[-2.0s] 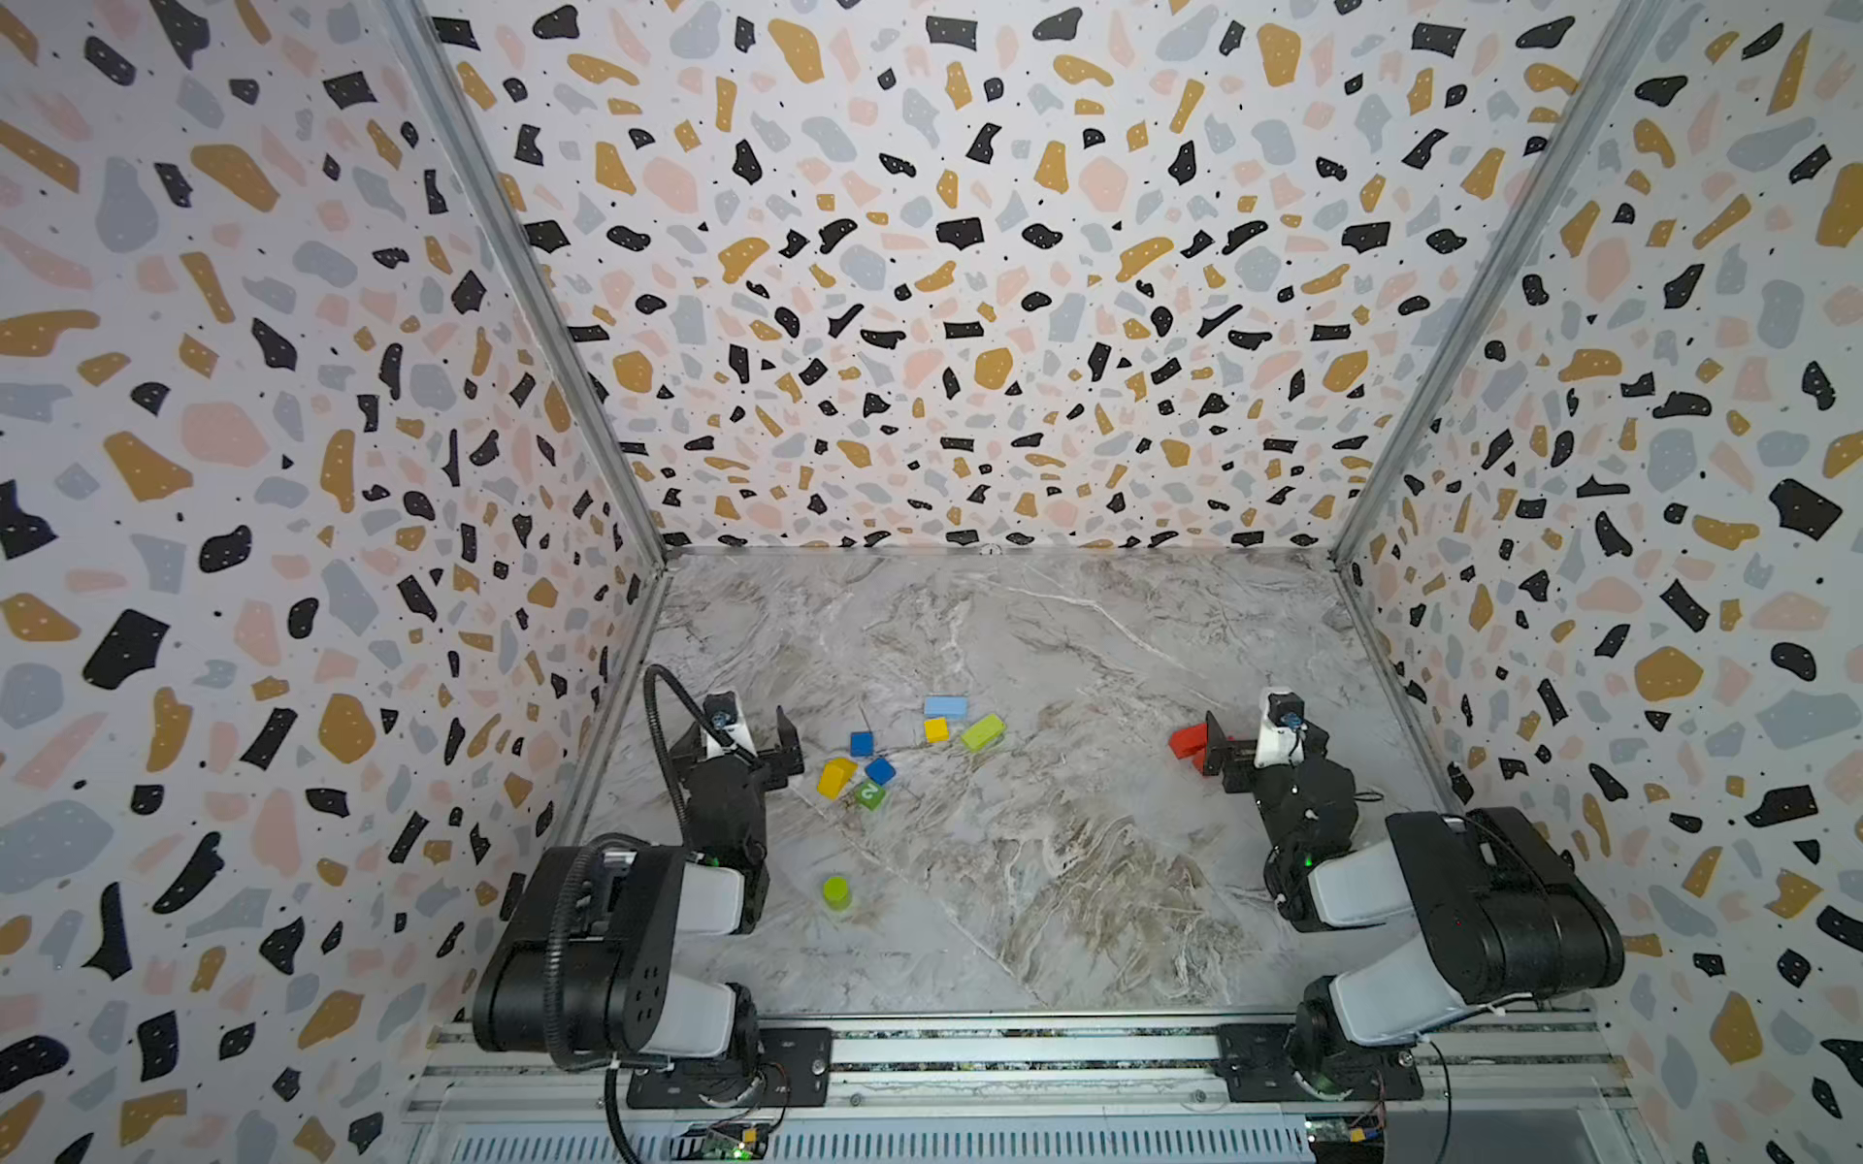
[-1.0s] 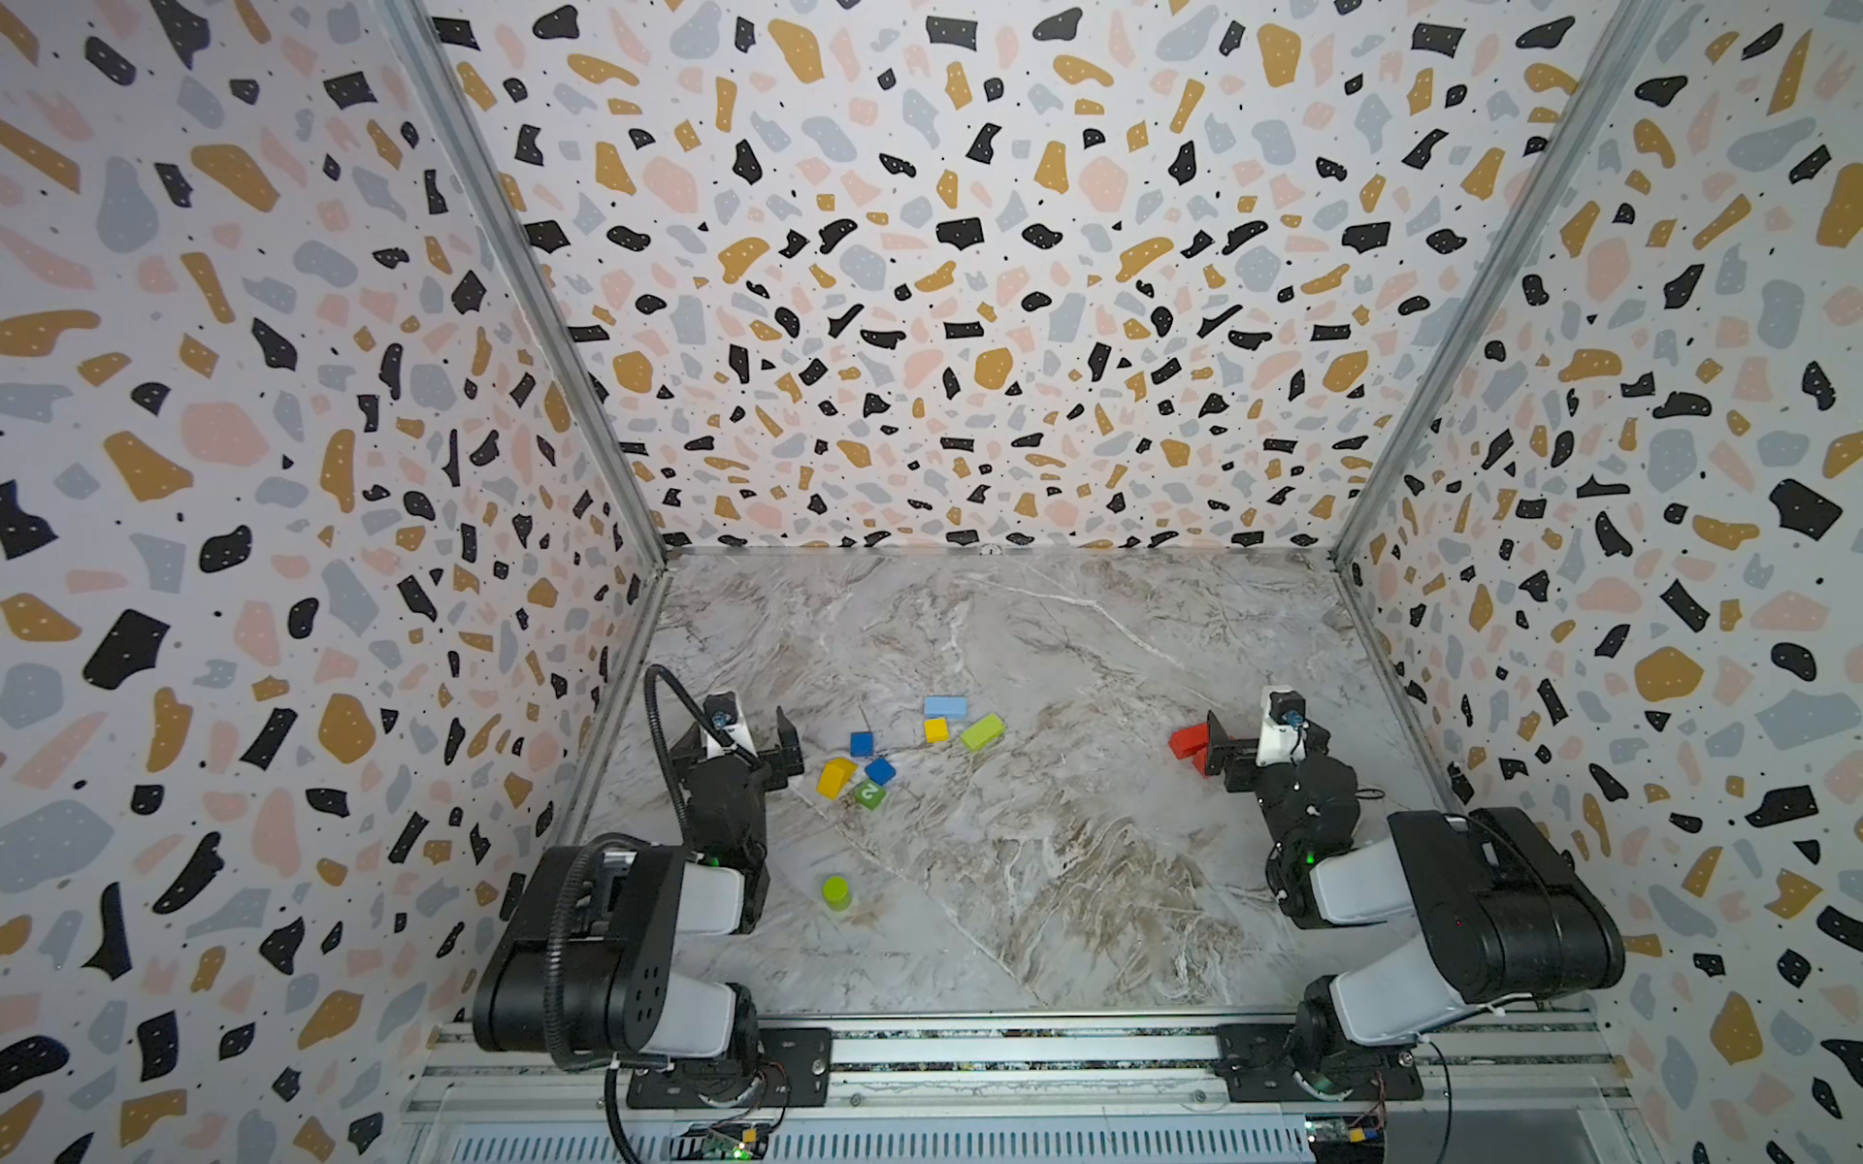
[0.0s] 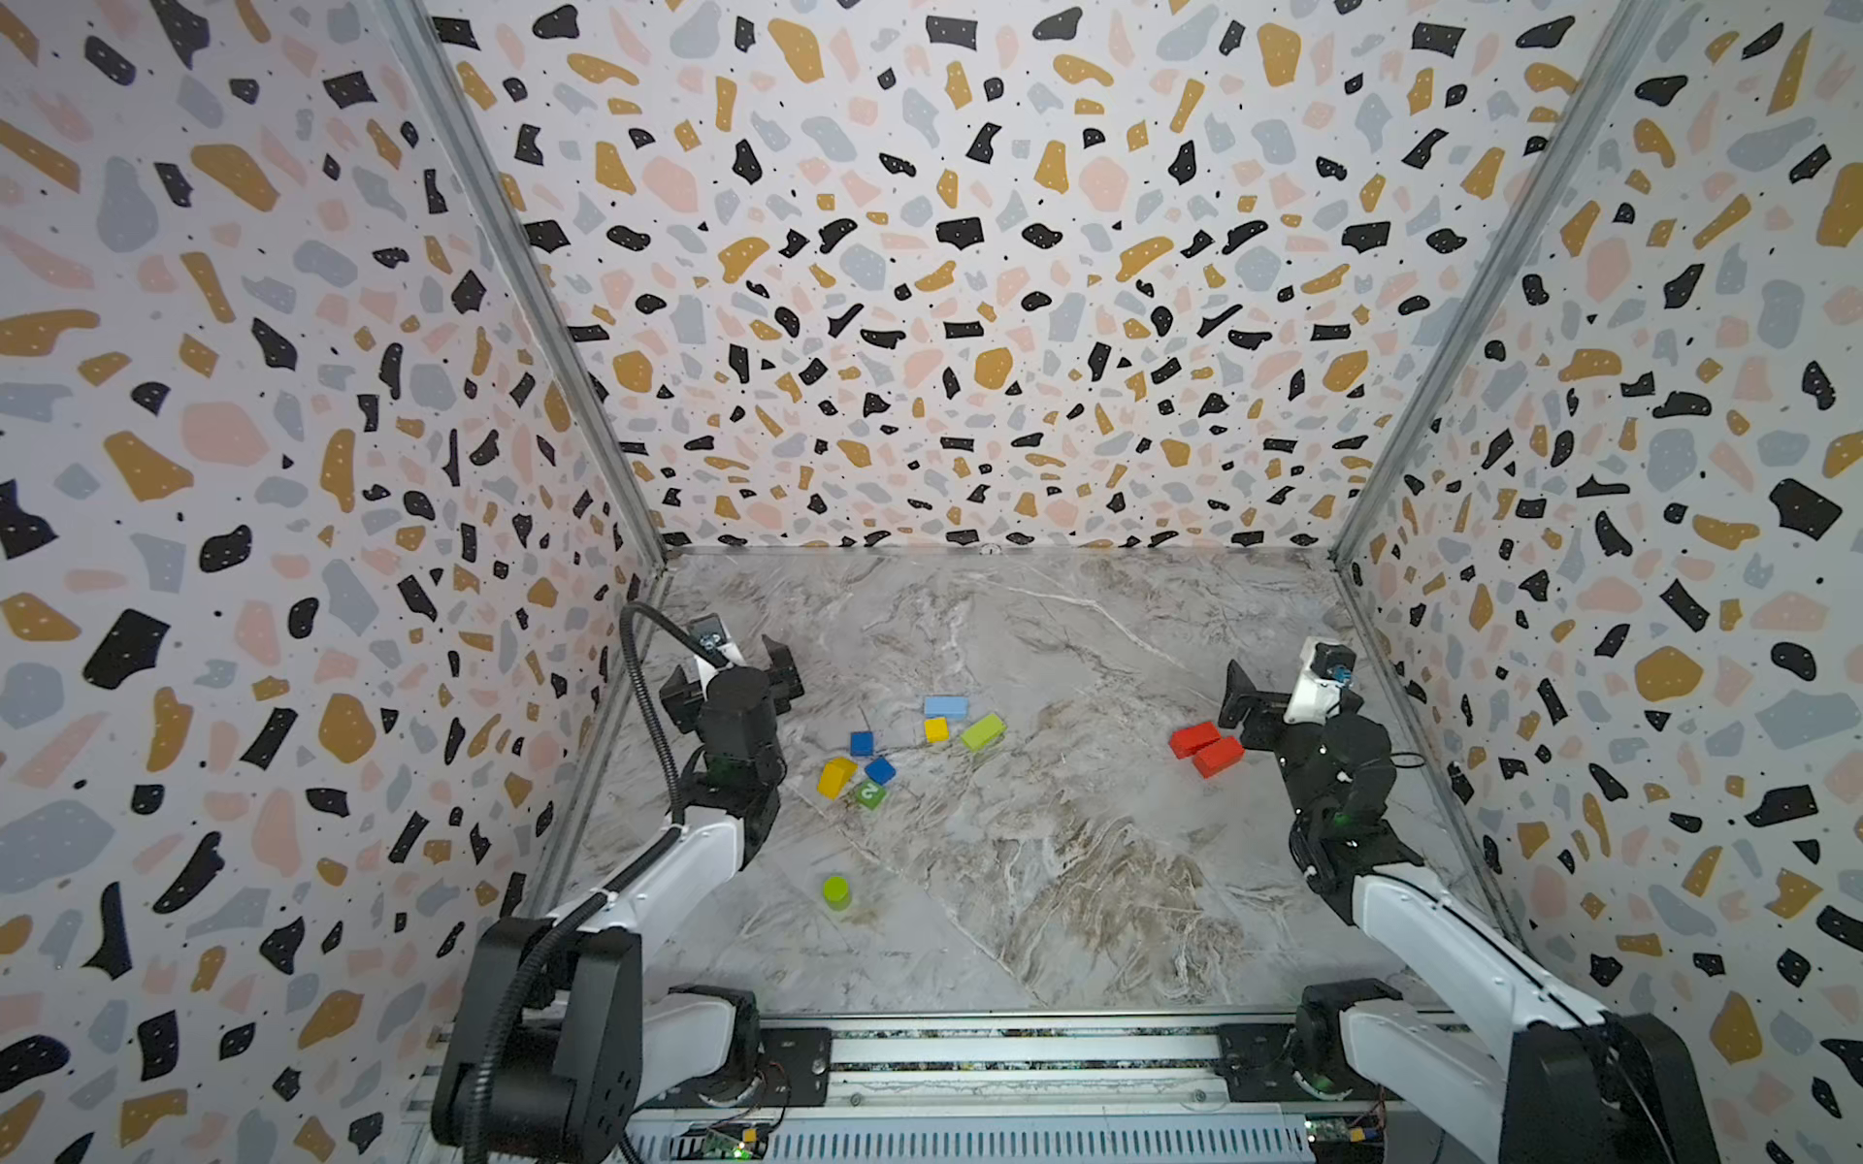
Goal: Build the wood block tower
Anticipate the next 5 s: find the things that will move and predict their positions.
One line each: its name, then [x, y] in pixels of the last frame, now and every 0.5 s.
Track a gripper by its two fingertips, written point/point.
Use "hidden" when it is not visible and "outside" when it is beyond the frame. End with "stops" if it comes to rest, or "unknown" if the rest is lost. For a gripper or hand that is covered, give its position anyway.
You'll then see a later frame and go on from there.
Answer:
robot's left gripper: [687, 664]/[764, 639] [793, 625]/[870, 615] [810, 670]/[884, 656] [763, 695]/[833, 663] [759, 732]/[827, 699] [760, 732]/[827, 699] [760, 732]/[827, 699] [760, 732]/[827, 698] [761, 732]/[828, 698] [764, 739]/[831, 707] [774, 745]/[842, 715]
robot's right gripper: [1235, 664]/[1311, 672] [1223, 664]/[1289, 676] [1129, 683]/[1186, 680] [1016, 706]/[1068, 680] [976, 730]/[1016, 700] [966, 740]/[1004, 709] [958, 747]/[994, 717] [960, 749]/[994, 723] [966, 747]/[998, 725] [994, 734]/[1036, 722] [1040, 766]/[1084, 765]

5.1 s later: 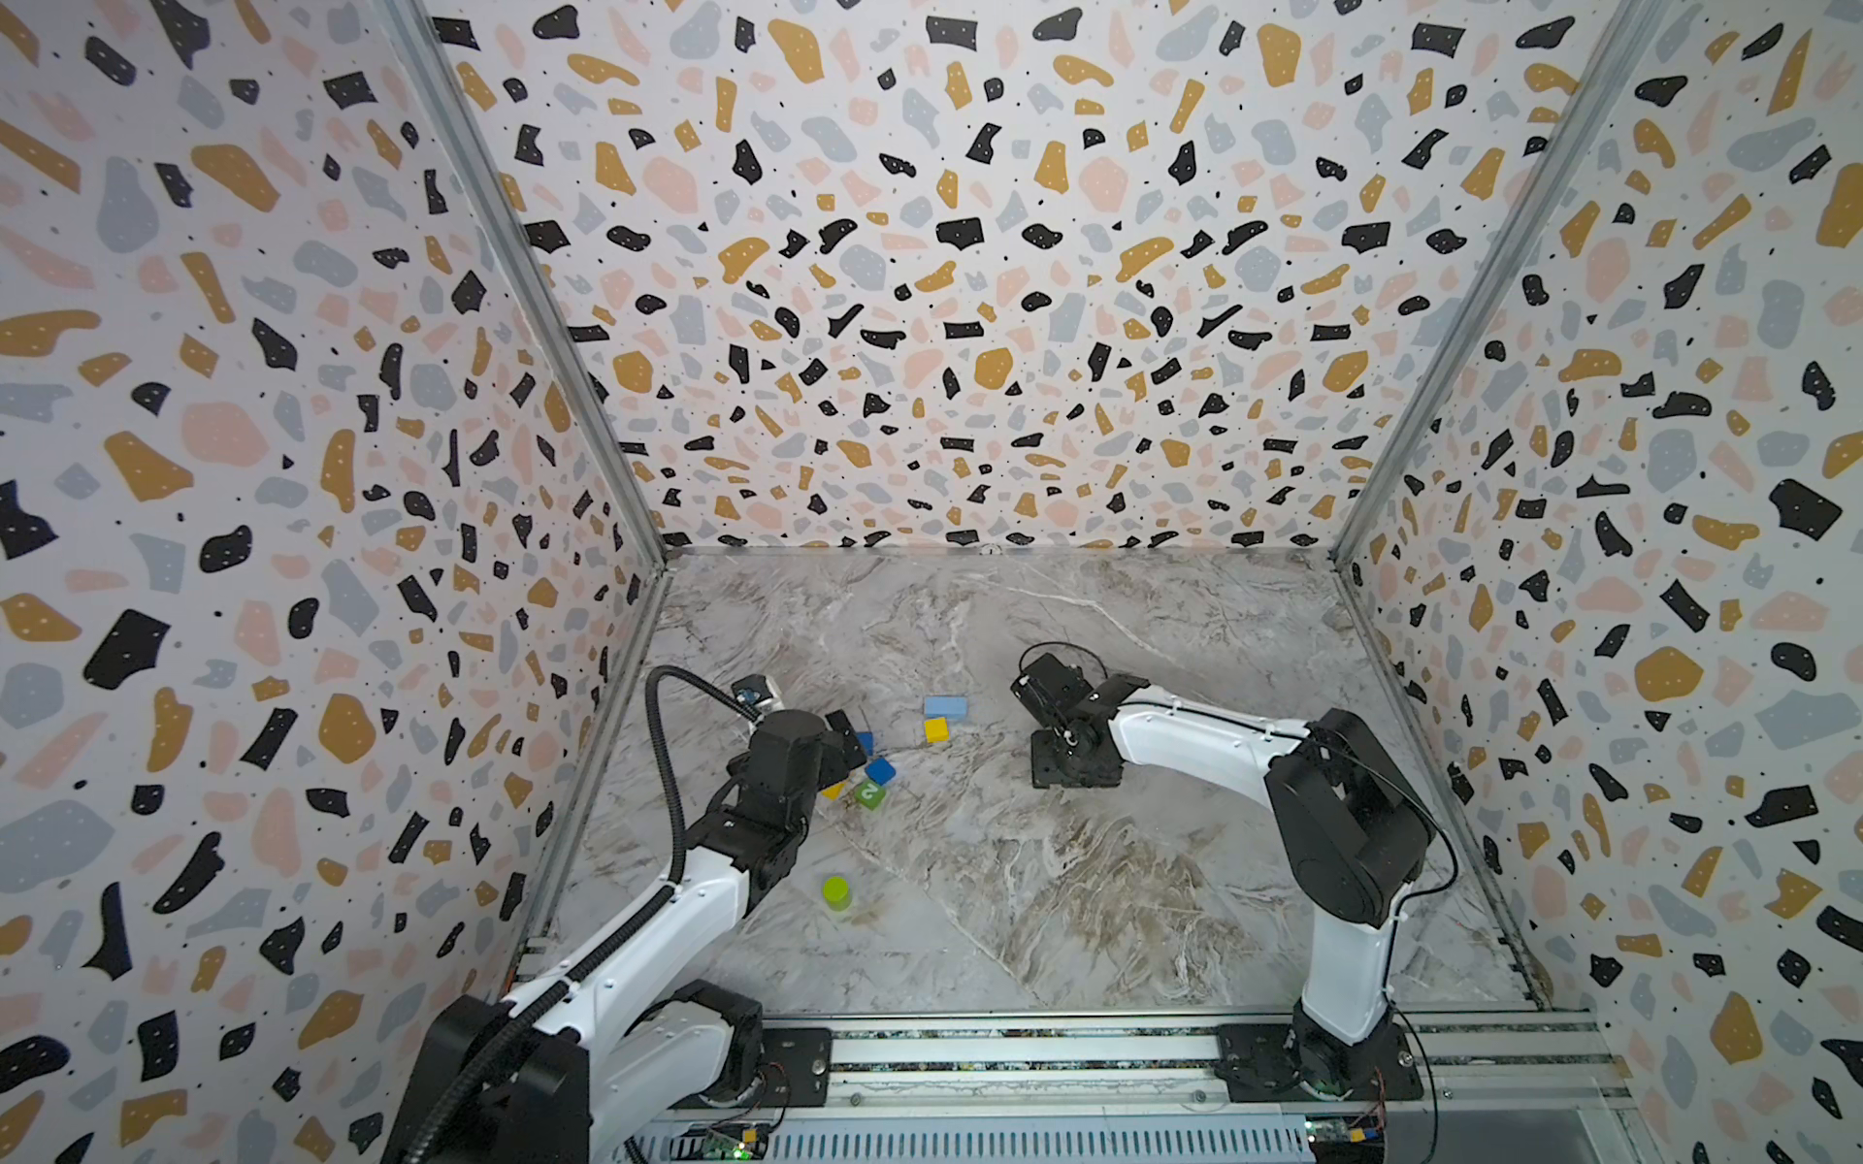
red rectangular block: hidden hidden hidden hidden [1193, 739] [1193, 739] [1188, 730] [1154, 724] [1121, 718] stops
red rectangular block: hidden hidden hidden [1217, 757] [1217, 757] [1217, 757] [1208, 745] [1176, 733] [1144, 722] stops
robot's left gripper: [775, 745]/[842, 715] [776, 745]/[843, 715] [776, 745]/[843, 715] [812, 727]/[881, 705] [866, 718]/[938, 708] [870, 709]/[944, 700] [861, 705]/[935, 695] [851, 719]/[926, 708] [847, 731]/[922, 721] [948, 697]/[1016, 696] [1046, 698]/[1099, 702]
robot's right gripper: [1045, 771]/[1089, 771] [1046, 773]/[1090, 775] [1041, 772]/[1095, 774] [1139, 719]/[1188, 731] [1226, 767]/[1229, 769] [1237, 777]/[1239, 778] [1222, 755]/[1223, 756] [1181, 725]/[1183, 725] [1147, 715]/[1149, 716] [1199, 702]/[1229, 719] [1217, 715]/[1254, 744]

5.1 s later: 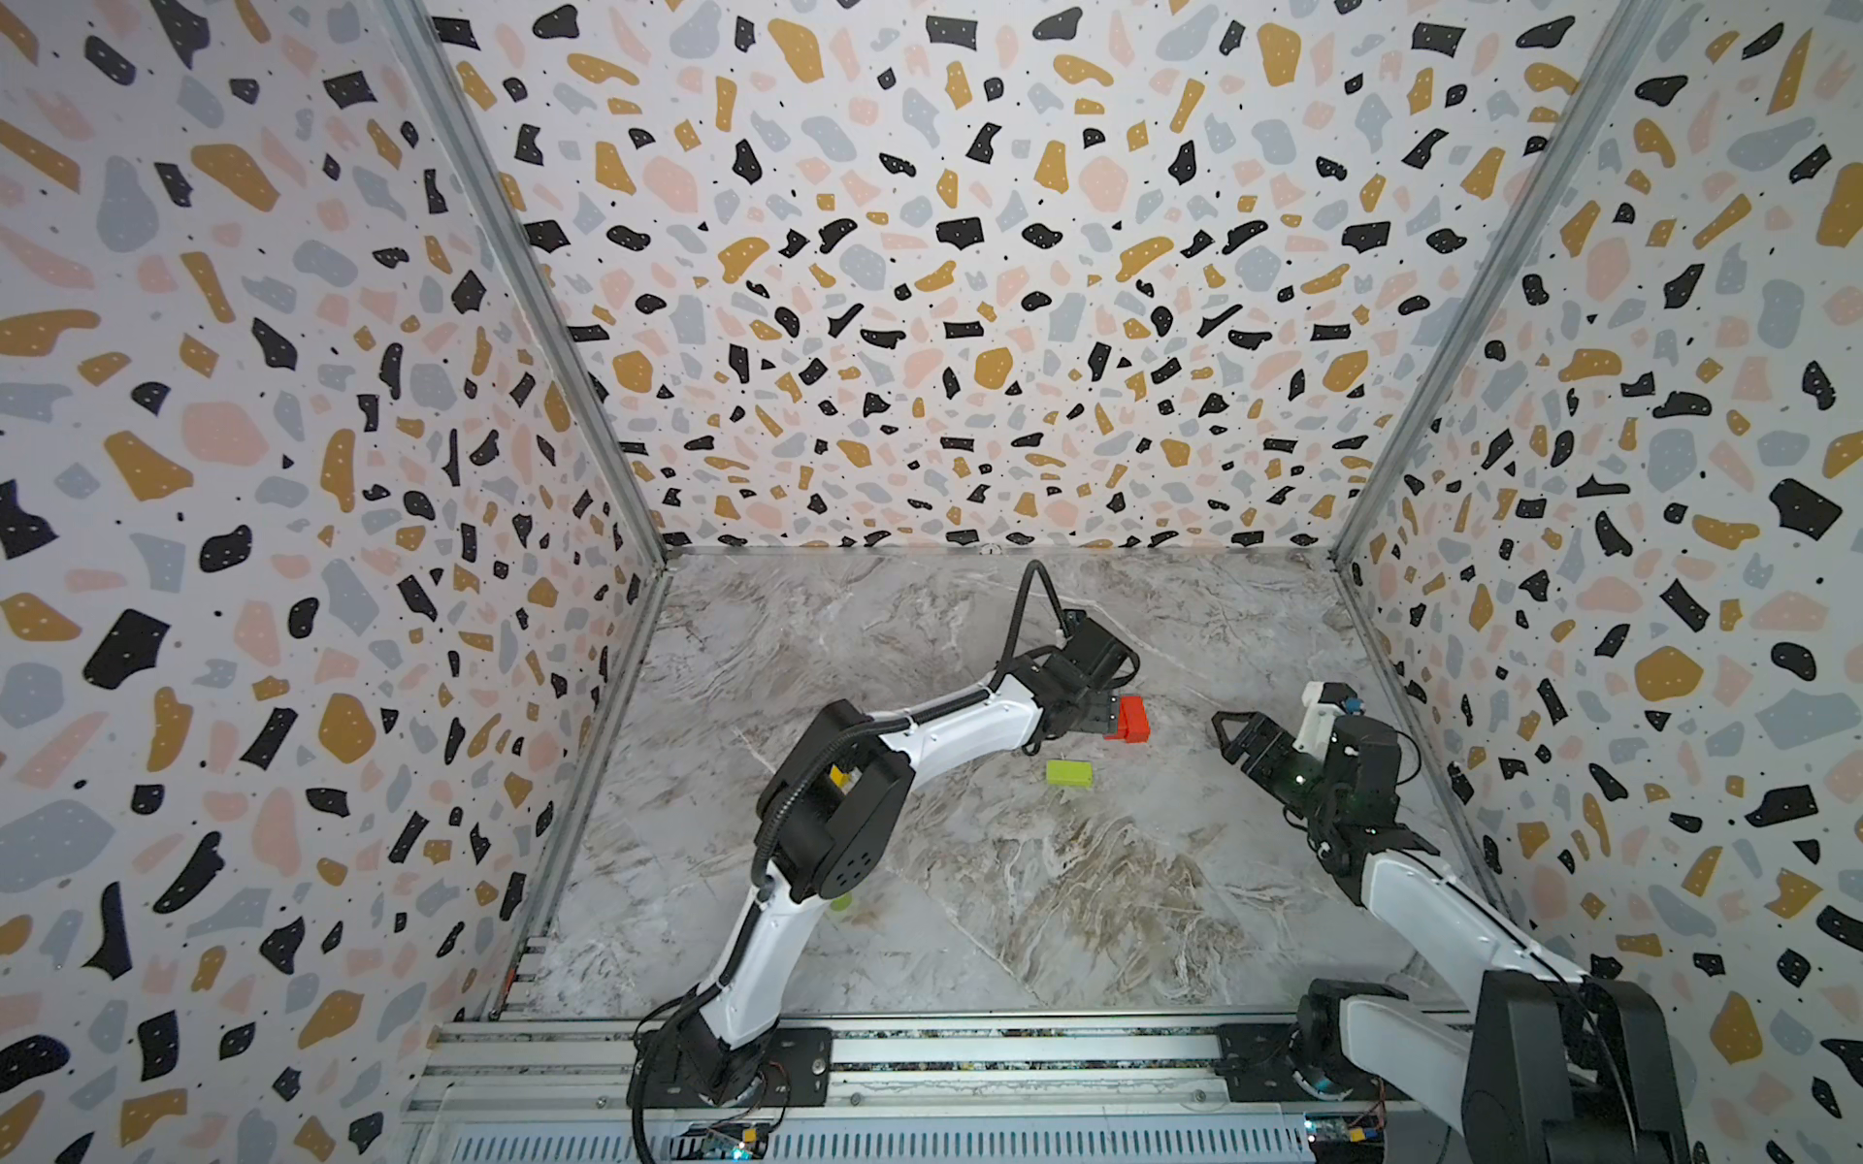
robot's left gripper: [1055, 699]/[1106, 703] [1073, 700]/[1123, 703] [1077, 704]/[1123, 706] [1081, 705]/[1126, 705] [1089, 707]/[1127, 707] [1091, 704]/[1122, 705] [1083, 704]/[1112, 706] [1078, 703]/[1113, 704] [1092, 685]/[1126, 683] [1092, 699]/[1125, 697] [1091, 704]/[1118, 702]

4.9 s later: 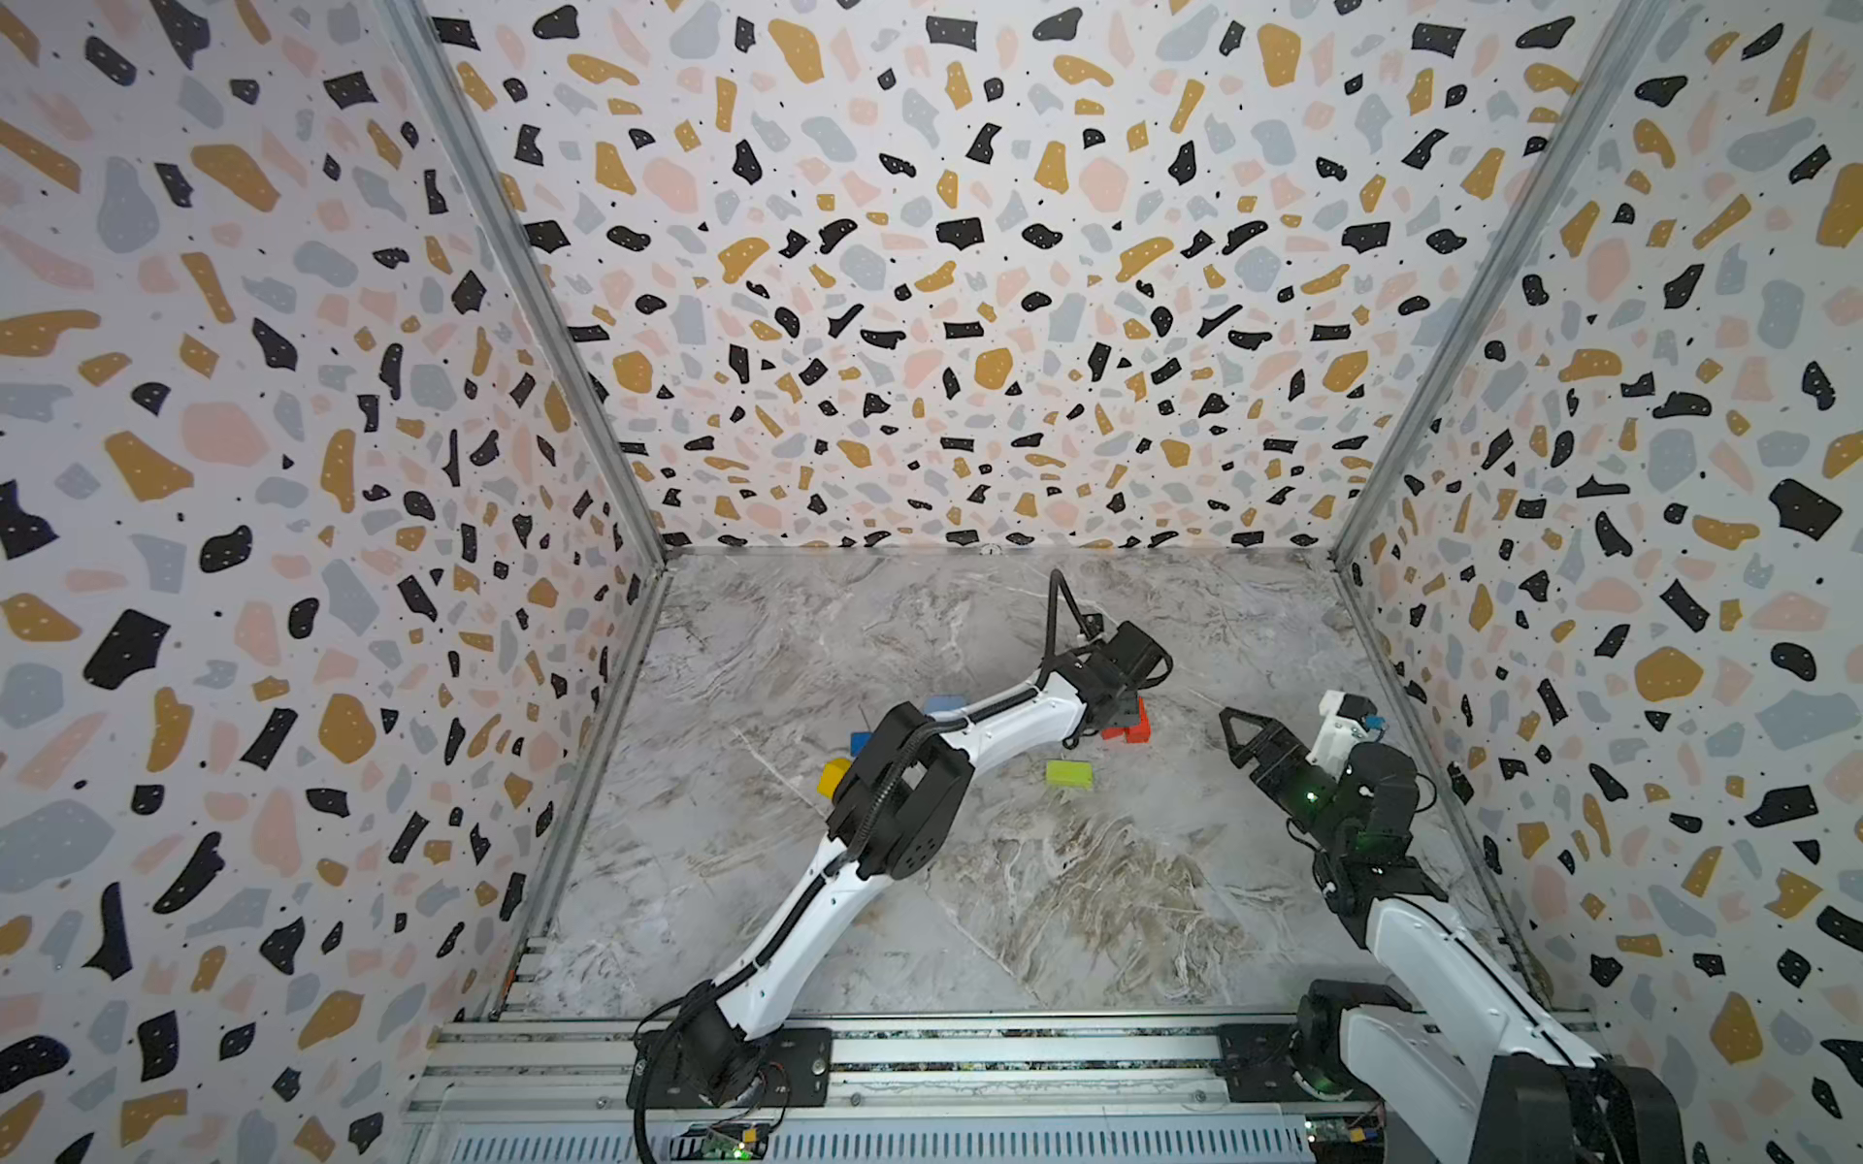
robot's left gripper: [1092, 703]/[1120, 701] [1081, 709]/[1102, 710] [1062, 711]/[1080, 713] [1043, 704]/[1062, 706] [1038, 732]/[1057, 733] [1052, 737]/[1070, 737] [1051, 752]/[1070, 751] stops

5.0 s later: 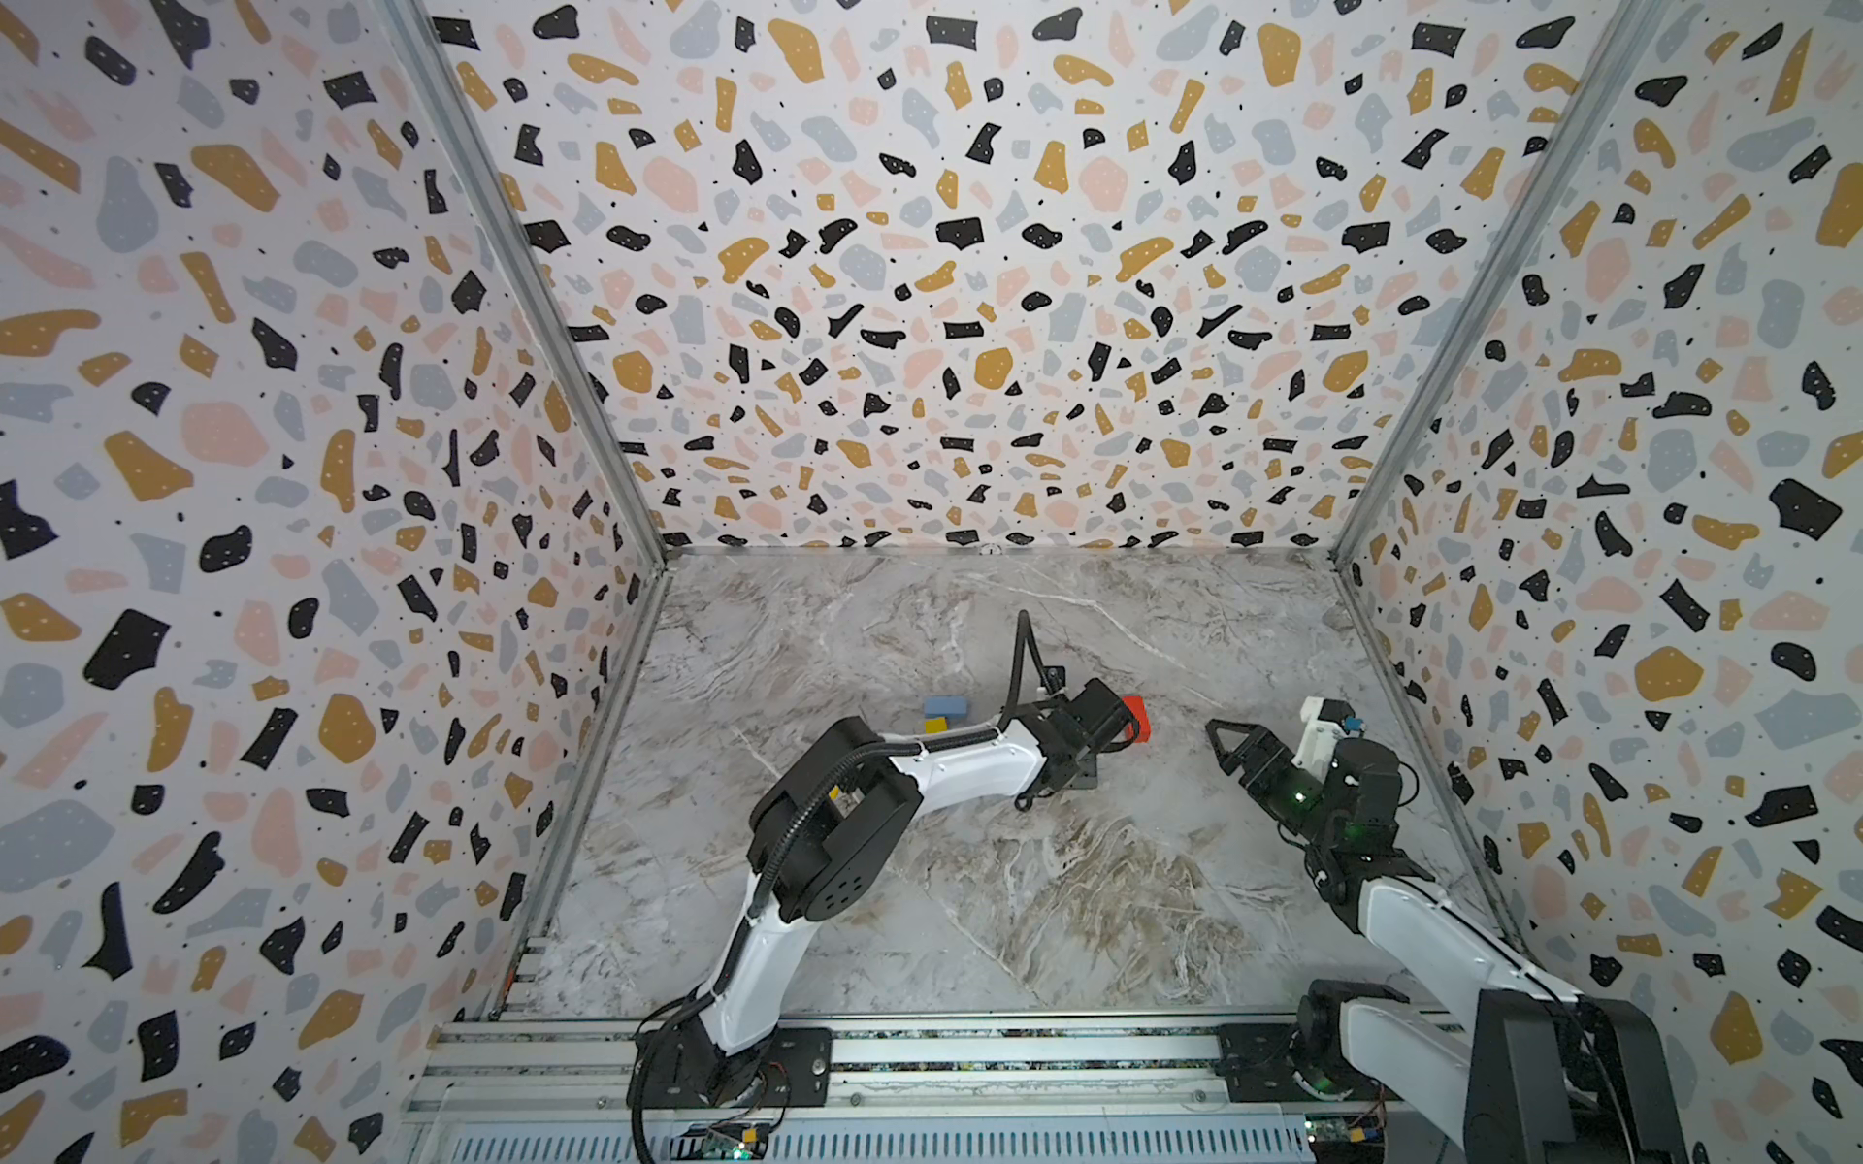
red rectangular block: [1135, 719] [1135, 719] [1135, 719] [1135, 719] [1135, 719] [1135, 719] [1135, 719] [1119, 731] [1103, 743] [1093, 755] [1087, 762]
robot's left gripper: [1041, 761]/[1080, 760] [1024, 738]/[1094, 740] [932, 727]/[1006, 722] [886, 758]/[958, 751] [875, 775]/[945, 767] [874, 783]/[942, 774] [868, 785]/[936, 775] [860, 781]/[927, 770] stops
robot's right gripper: [1211, 724]/[1241, 755] [1205, 719]/[1236, 745] [1166, 692]/[1195, 701] [1128, 691]/[1164, 691] [1118, 723]/[1154, 718] [1123, 723]/[1146, 720] [1122, 724]/[1142, 723] [1121, 714]/[1142, 716] [1100, 744]/[1121, 748] [1083, 759]/[1103, 762] [1080, 765]/[1100, 768]

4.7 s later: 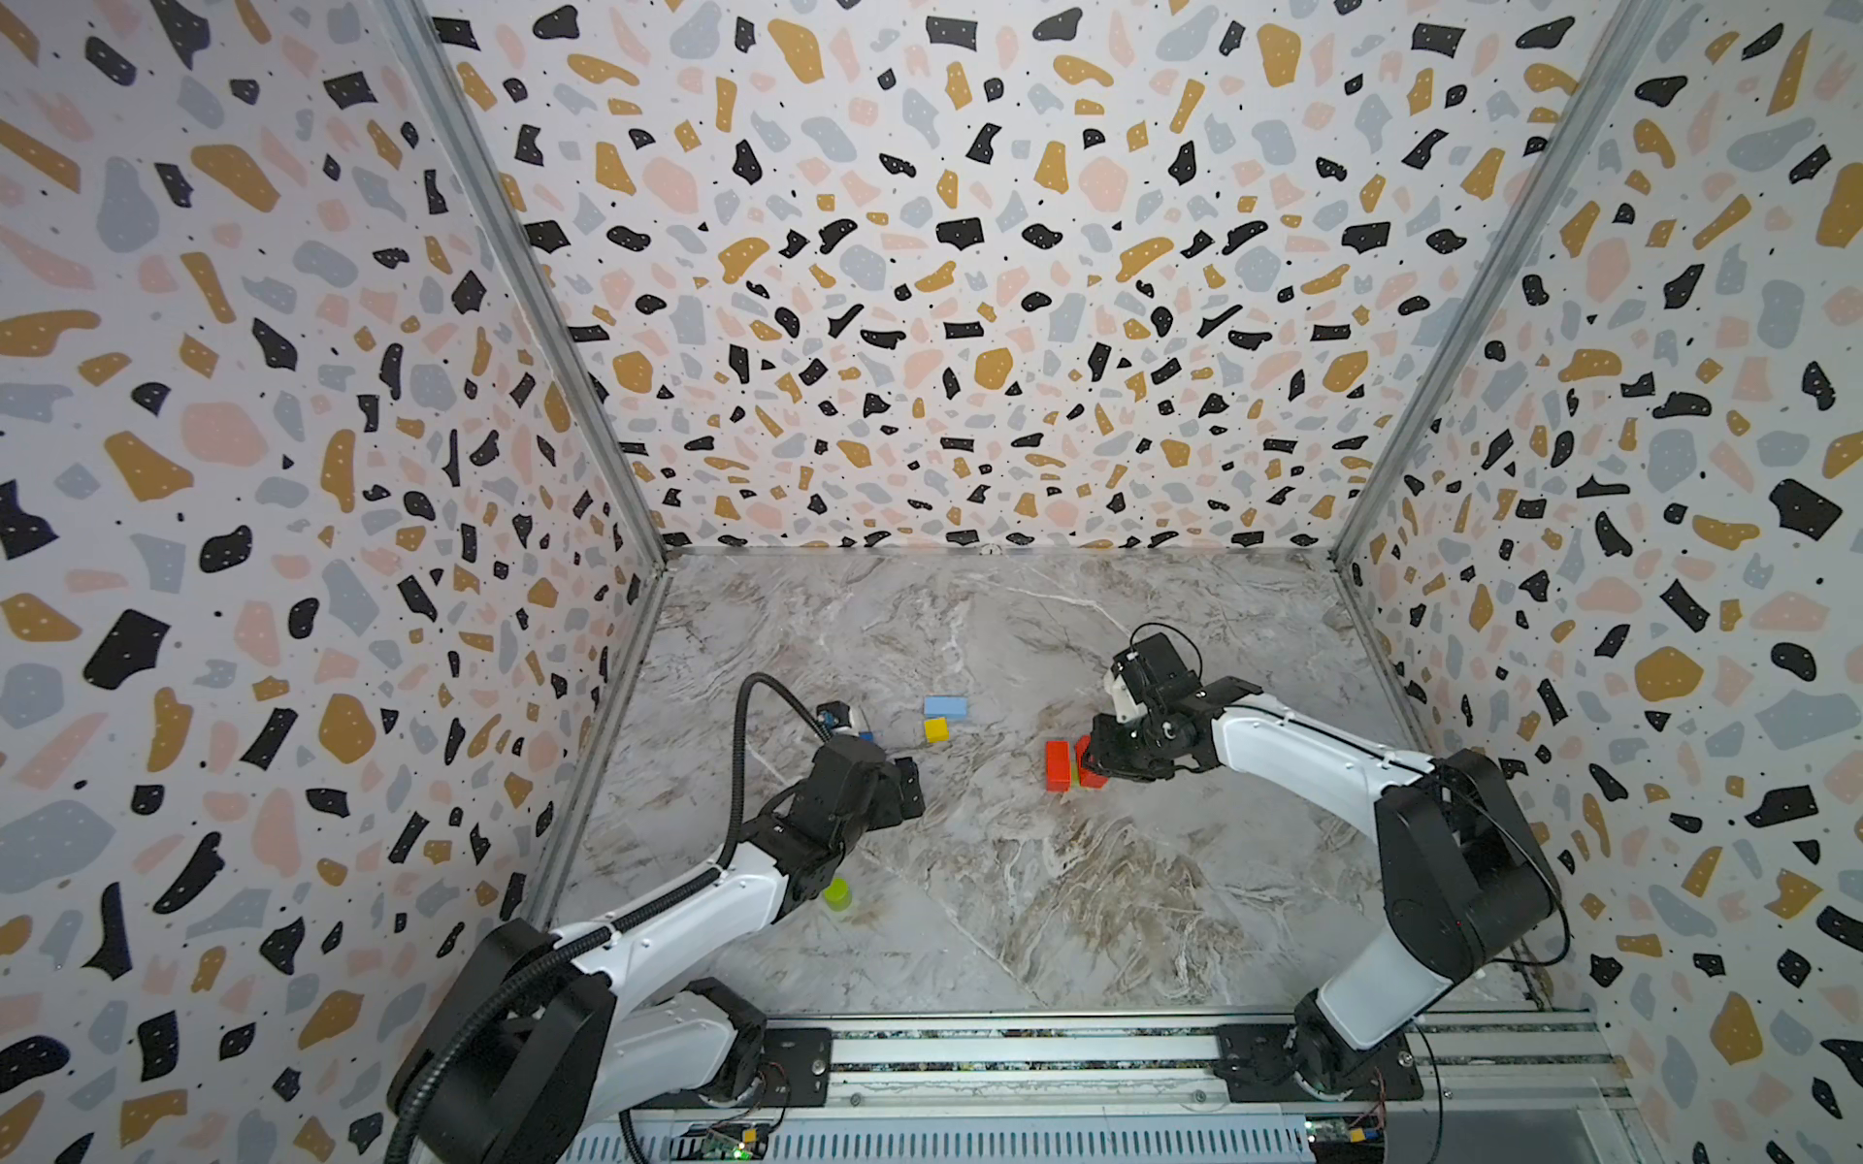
robot's right gripper: [1081, 763]/[1102, 766] [1078, 766]/[1099, 769] [1078, 768]/[1099, 771] [1077, 769]/[1098, 772] [1075, 770]/[1095, 773] [1074, 769]/[1096, 772] [1069, 766]/[1098, 770] [1070, 761]/[1096, 764] [1071, 761]/[1095, 764] [1073, 740]/[1100, 742] [1104, 712]/[1131, 714]

